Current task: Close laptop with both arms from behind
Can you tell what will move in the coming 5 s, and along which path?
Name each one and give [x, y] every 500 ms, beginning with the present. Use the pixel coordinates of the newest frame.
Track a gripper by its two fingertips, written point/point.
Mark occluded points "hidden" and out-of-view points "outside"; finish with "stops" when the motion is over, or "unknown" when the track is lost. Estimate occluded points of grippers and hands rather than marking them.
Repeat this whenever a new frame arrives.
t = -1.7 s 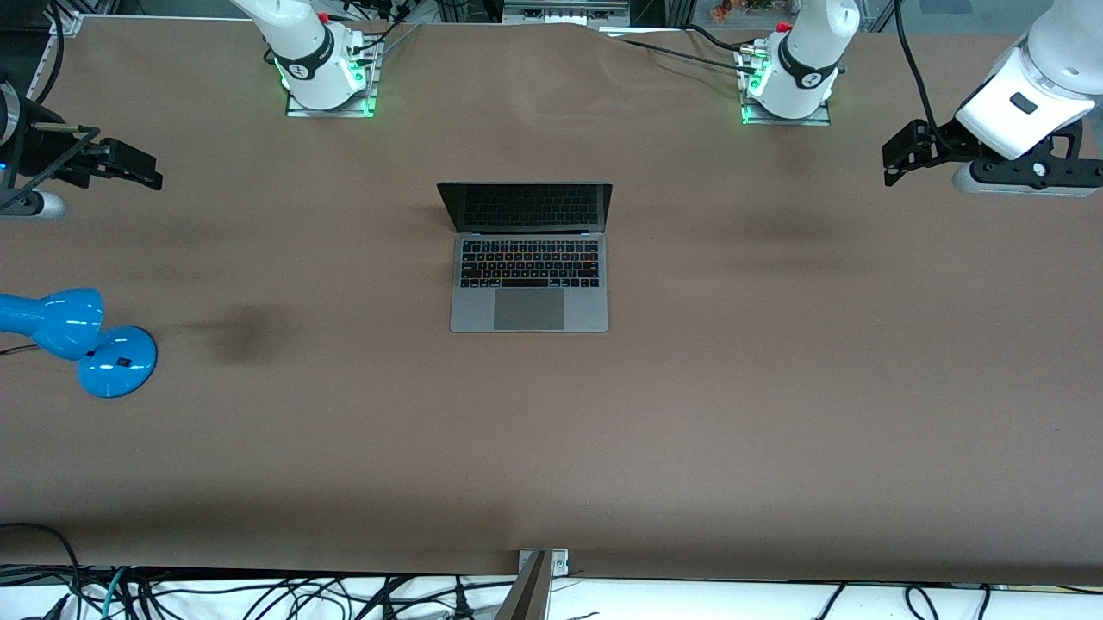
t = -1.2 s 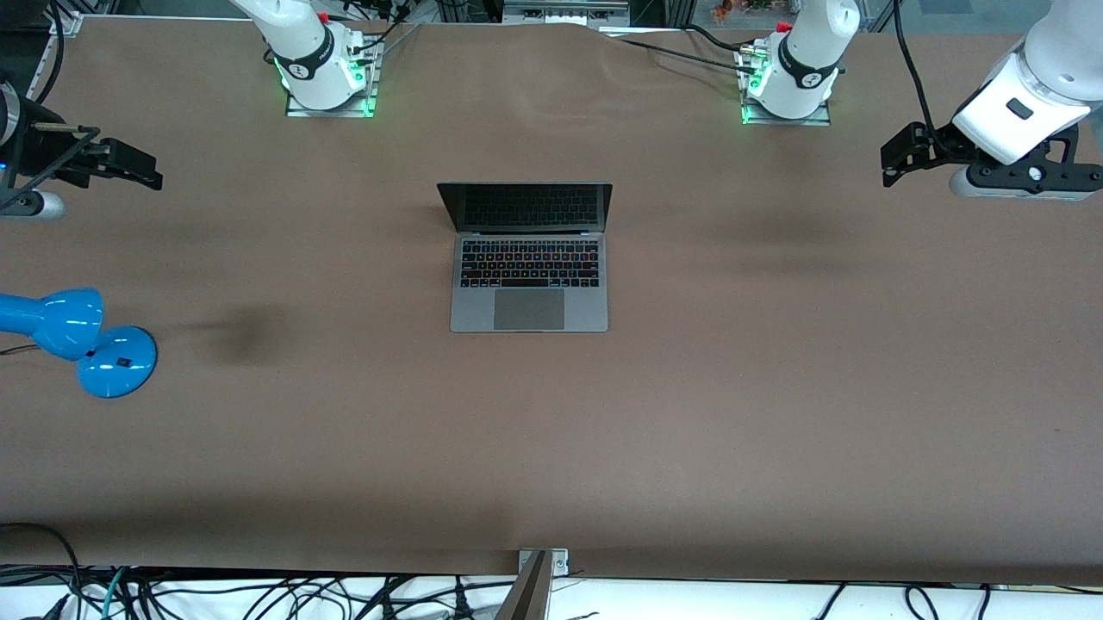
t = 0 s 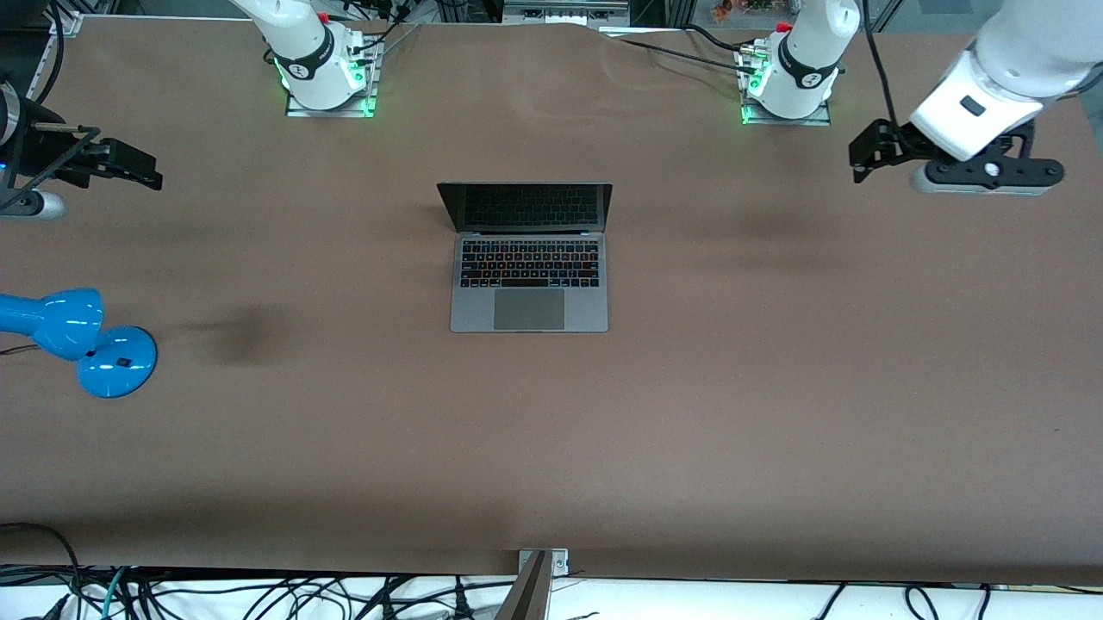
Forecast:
robot's left gripper: [860, 178]/[931, 179] [801, 171]/[870, 173] [715, 154]/[779, 152] [640, 123]/[699, 116] [585, 90]/[641, 80] [566, 89]/[610, 79] [576, 97]/[579, 96] [576, 121]/[577, 120] [587, 149]/[588, 149] [595, 176]/[595, 175] [593, 199]/[594, 198]
robot's right gripper: [91, 182]/[158, 184] [91, 182]/[158, 184] [91, 182]/[158, 184] [91, 182]/[158, 184] [131, 180]/[195, 178] [239, 190]/[301, 183] [358, 176]/[411, 173] [425, 151]/[435, 150] [446, 160]/[446, 159] [455, 181]/[455, 181] [452, 206]/[453, 206]

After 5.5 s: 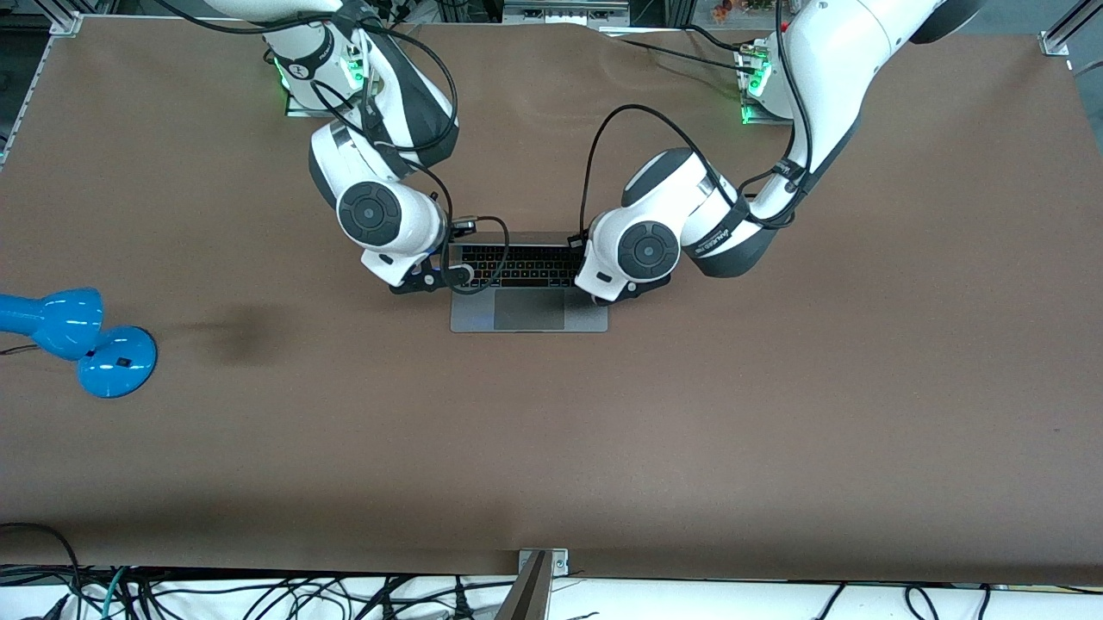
robot's left gripper: [596, 229]/[597, 229] [594, 244]/[595, 244] [599, 258]/[600, 258] [597, 272]/[598, 271] [596, 286]/[597, 286] [592, 291]/[592, 291] [590, 303]/[612, 294] [622, 281]/[672, 269] [745, 247]/[804, 240] [836, 204]/[899, 200] [913, 183]/[977, 181]
robot's right gripper: [447, 233]/[447, 233] [459, 258]/[460, 258] [464, 281]/[464, 280] [466, 294]/[467, 294] [468, 304]/[468, 304] [466, 312]/[467, 312] [445, 314]/[471, 310] [381, 306]/[432, 307] [291, 294]/[346, 300] [209, 287]/[269, 293] [95, 222]/[156, 236]

